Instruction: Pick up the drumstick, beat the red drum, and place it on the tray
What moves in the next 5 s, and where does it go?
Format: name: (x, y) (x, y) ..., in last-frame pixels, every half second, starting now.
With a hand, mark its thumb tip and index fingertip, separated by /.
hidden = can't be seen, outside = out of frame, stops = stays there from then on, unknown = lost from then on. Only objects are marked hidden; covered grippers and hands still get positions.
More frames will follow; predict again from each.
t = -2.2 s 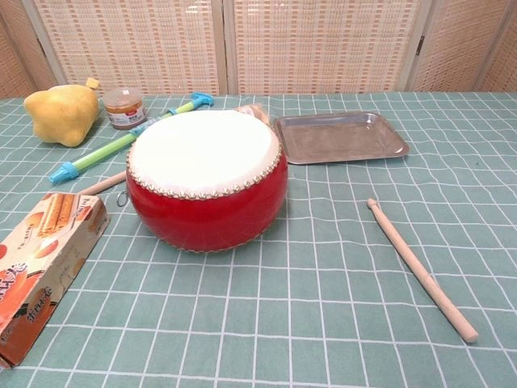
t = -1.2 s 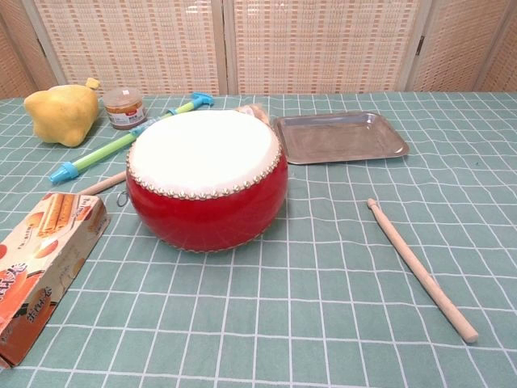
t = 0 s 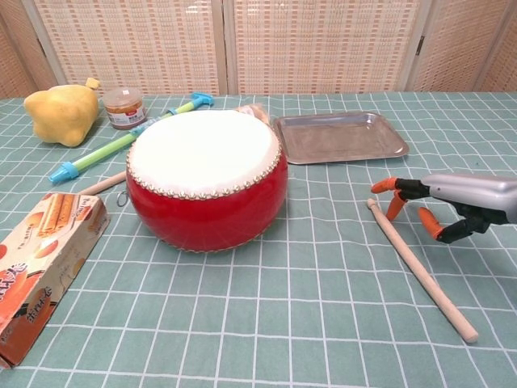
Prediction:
wooden drumstick: (421, 270) (404, 273) (395, 278) (395, 278) (397, 270) (407, 252) (414, 241) (414, 242) (414, 242) (414, 242) (397, 209)
five-fingered robot hand with orange fingertips: (422, 210)/(390, 217) (381, 226)/(351, 234) (380, 257)/(345, 230) (414, 295)/(367, 215) (420, 287)/(379, 209) (440, 257)/(404, 185) (429, 238)/(400, 184) (390, 238)/(371, 212) (380, 244)/(367, 225) (374, 247)/(364, 233) (372, 213)/(363, 200)

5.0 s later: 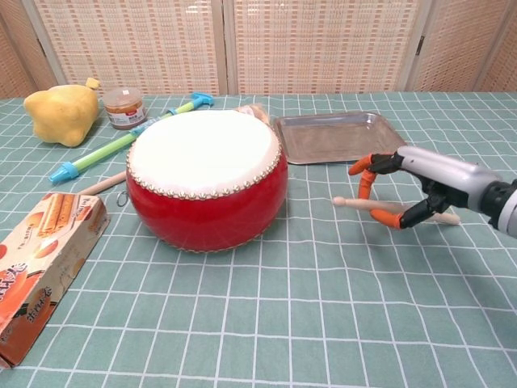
wooden drumstick: (397, 209) (391, 174) (388, 147) (394, 151) (419, 165) (405, 158) (386, 151) (372, 155) (359, 158) (356, 151) (361, 120)
five-fingered robot hand with orange fingertips: (372, 213)/(363, 200) (385, 158)/(375, 145) (397, 120)/(383, 110) (396, 132)/(373, 118) (385, 145)/(363, 132) (357, 158)/(341, 151) (342, 164)/(330, 158) (332, 174)/(326, 167) (317, 187)/(331, 179) (315, 178)/(342, 179) (328, 151)/(357, 155)

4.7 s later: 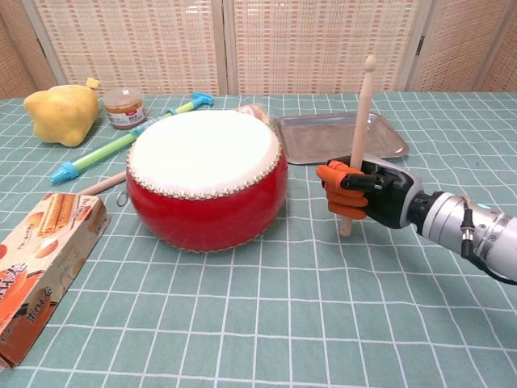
wooden drumstick: (358, 146) (364, 102) (355, 64) (310, 60) (292, 112) (292, 114) (269, 86) (276, 100) (277, 97) (275, 94) (275, 103)
five-fingered robot hand with orange fingertips: (318, 170)/(347, 175) (334, 139)/(364, 141) (347, 100)/(374, 97) (331, 82)/(347, 75) (317, 116)/(330, 112) (317, 116)/(330, 113) (296, 95)/(310, 91) (304, 108)/(316, 102) (302, 105)/(315, 100) (299, 104)/(313, 99) (298, 106)/(311, 102)

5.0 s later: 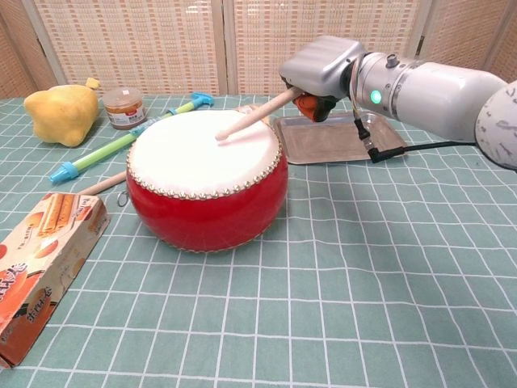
wooden drumstick: (275, 103) (263, 70) (278, 104) (272, 101) (270, 101) (265, 90) (287, 89) (338, 64) (351, 86) (352, 117) (348, 120)
five-fingered robot hand with orange fingertips: (298, 106)/(311, 102) (285, 88)/(301, 83) (300, 106)/(313, 102) (293, 107)/(307, 103) (291, 106)/(305, 102) (287, 101)/(302, 96) (308, 95)/(321, 91) (351, 87)/(364, 81) (363, 105)/(371, 97) (362, 124)/(360, 94) (361, 123)/(357, 81)

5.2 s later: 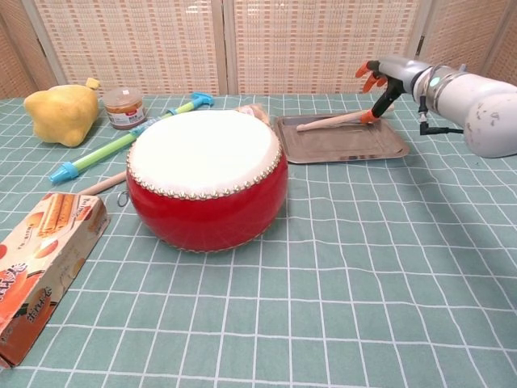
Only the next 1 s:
five-fingered robot hand with orange fingertips: (361, 120)/(357, 76) (441, 80)/(431, 41) outside

